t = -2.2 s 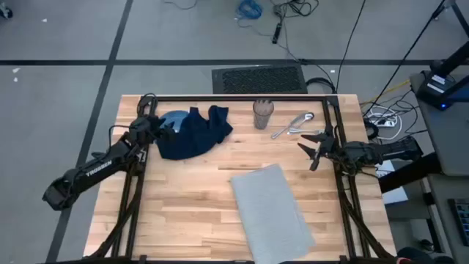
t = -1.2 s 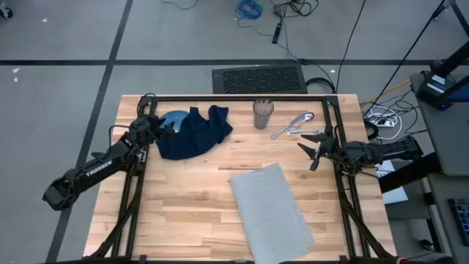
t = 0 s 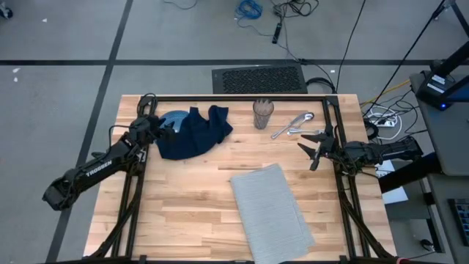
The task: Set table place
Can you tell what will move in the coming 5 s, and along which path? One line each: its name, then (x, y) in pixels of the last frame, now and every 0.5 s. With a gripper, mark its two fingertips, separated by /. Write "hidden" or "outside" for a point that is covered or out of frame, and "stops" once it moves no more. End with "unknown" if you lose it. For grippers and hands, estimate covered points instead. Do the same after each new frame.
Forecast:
robot's left gripper: (168, 120)/(175, 123) (168, 120)/(175, 123) (168, 119)/(175, 122) (168, 118)/(175, 121) (167, 116)/(174, 119) (167, 116)/(174, 120) (167, 116)/(174, 119) (173, 99)/(179, 106) (178, 70)/(185, 78) (193, 94)/(198, 102) (212, 120)/(213, 129)
robot's right gripper: (297, 142)/(300, 136) (297, 142)/(300, 136) (297, 142)/(300, 135) (297, 142)/(300, 136) (297, 143)/(300, 137) (297, 143)/(300, 137) (297, 143)/(300, 137) (307, 131)/(310, 124) (317, 106)/(322, 98) (291, 104)/(296, 95) (287, 123)/(290, 115)

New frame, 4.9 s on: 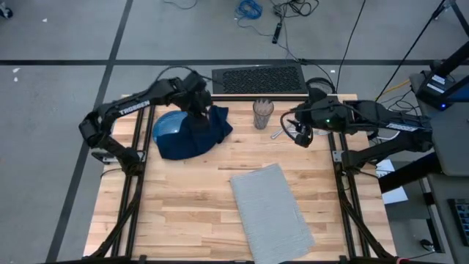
robot's left gripper: (209, 115)/(211, 124) (221, 152)/(220, 160) (230, 174)/(227, 181) (238, 176)/(236, 183) (246, 178)/(244, 185) (249, 187)/(248, 190) (248, 185)/(248, 185) (239, 180)/(239, 180) (238, 179)/(238, 179) stops
robot's right gripper: (287, 120)/(290, 112) (288, 140)/(290, 132) (288, 159)/(289, 152) (286, 176)/(286, 169) (286, 186)/(287, 179) (285, 187)/(286, 180) (287, 189)/(289, 182) (286, 198)/(288, 192) (281, 202)/(281, 195) (284, 201)/(284, 194) (285, 202)/(284, 195)

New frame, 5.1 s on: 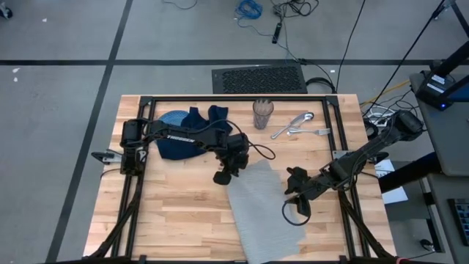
light grey placemat: (265, 211) (266, 211) (266, 211) (264, 211) (261, 209) (259, 209) (254, 209) (255, 209) (259, 209) stops
robot's left gripper: (238, 176)/(238, 176) (240, 176)/(240, 176) (240, 176)/(240, 176) (240, 158)/(237, 166) (206, 138)/(205, 149) (199, 140)/(199, 151) (182, 123)/(185, 133) (171, 115)/(175, 124) (182, 138)/(185, 147) (212, 175)/(213, 183) (224, 191)/(224, 197)
robot's right gripper: (285, 201)/(284, 194) (282, 194)/(282, 188) (281, 192)/(281, 192) (275, 193)/(275, 193) (259, 188)/(259, 188) (234, 183)/(234, 183) (210, 192)/(210, 192) (208, 206)/(208, 206) (240, 201)/(240, 201) (270, 210)/(270, 209) (276, 210)/(276, 209)

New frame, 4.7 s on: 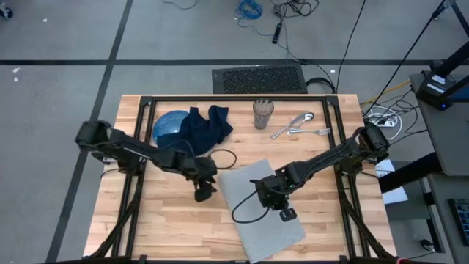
light grey placemat: (262, 209) (261, 205) (260, 201) stops
robot's left gripper: (216, 184)/(216, 192) (229, 187)/(230, 193) (238, 167)/(239, 172) (236, 173)/(236, 180) (229, 205)/(226, 214) (234, 212)/(231, 220) (239, 203)/(237, 211) (240, 200)/(238, 208) stops
robot's right gripper: (273, 210)/(273, 209) (274, 211)/(274, 210) (265, 200)/(264, 199) (266, 197)/(266, 196) (267, 201)/(267, 200) (275, 213)/(274, 210) (283, 212)/(279, 203) (286, 210)/(281, 204) (283, 208)/(279, 204) (285, 210)/(281, 206) (283, 212)/(280, 209)

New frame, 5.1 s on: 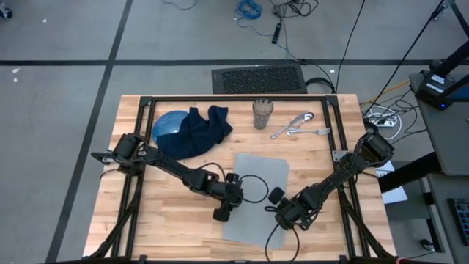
robot's left gripper: (241, 199)/(239, 206) (241, 198)/(239, 205) (241, 197)/(239, 205) (232, 179)/(231, 187) (199, 160)/(200, 169) (192, 167)/(194, 176) (214, 183)/(213, 191) (225, 180)/(225, 189) stops
robot's right gripper: (283, 212)/(281, 210) (278, 208)/(278, 208) (275, 203)/(275, 203) (270, 196)/(270, 196) (250, 186)/(250, 186) (258, 191)/(258, 191) (275, 211)/(269, 204) (278, 209)/(273, 202) (276, 206)/(271, 200) (275, 206)/(271, 201) (274, 205)/(273, 205)

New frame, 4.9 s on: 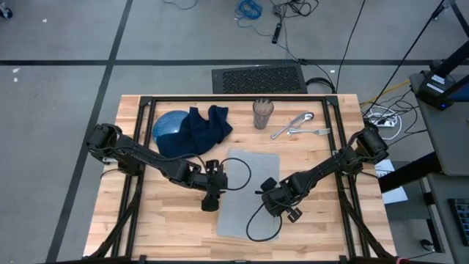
light grey placemat: (251, 194) (247, 191) (247, 191) (247, 191) (247, 191) (247, 188) (248, 182) (249, 174) (250, 171) (250, 168) (247, 173)
robot's left gripper: (226, 184)/(225, 192) (227, 183)/(226, 191) (225, 197)/(225, 206) (221, 214)/(219, 224) (230, 225)/(229, 234) (231, 227)/(231, 236) (233, 212)/(235, 220) (235, 204)/(237, 210) (238, 199)/(238, 200) (237, 193)/(237, 193) (230, 192)/(230, 192)
robot's right gripper: (274, 205)/(274, 205) (269, 200)/(269, 200) (270, 200)/(270, 200) (267, 200)/(267, 200) (265, 202)/(264, 200) (262, 205)/(260, 201) (262, 213)/(260, 208) (262, 216)/(260, 211) (268, 220)/(266, 216) (268, 207)/(267, 206) (265, 198)/(265, 198)

